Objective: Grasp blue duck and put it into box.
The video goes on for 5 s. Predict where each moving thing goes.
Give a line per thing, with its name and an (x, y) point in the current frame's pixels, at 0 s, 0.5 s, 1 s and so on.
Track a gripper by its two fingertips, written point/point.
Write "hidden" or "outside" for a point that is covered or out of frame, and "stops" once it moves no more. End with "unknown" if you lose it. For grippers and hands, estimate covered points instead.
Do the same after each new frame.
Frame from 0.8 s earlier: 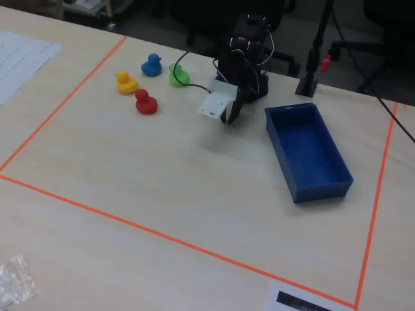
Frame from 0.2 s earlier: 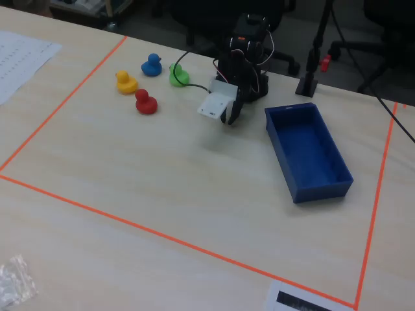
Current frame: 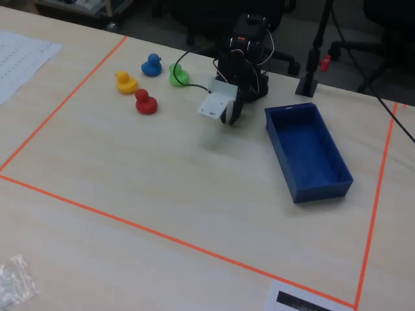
gripper: (225, 124)/(228, 125) (210, 121)/(217, 125) (112, 44)/(109, 53) (104, 7)/(90, 13) (126, 26)/(111, 35) (136, 43)/(123, 54) (141, 45)/(128, 55) (148, 50)/(136, 62) (155, 59)/(144, 71) (154, 65)/(145, 76) (150, 64)/(148, 67)

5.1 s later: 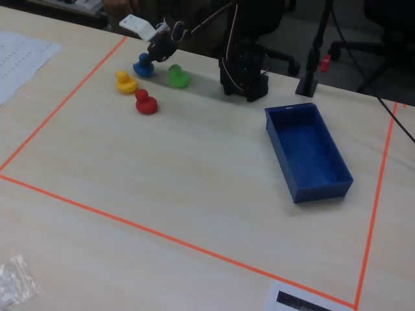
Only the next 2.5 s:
blue rubber duck: (143, 66) (168, 80) (294, 130) (312, 155) (319, 166) (319, 166)
gripper: (144, 62)/(142, 64) (157, 84)/(157, 85) (301, 127)/(306, 128) (316, 158)/(332, 162) (249, 131)/(253, 131) (226, 130)/(226, 130)

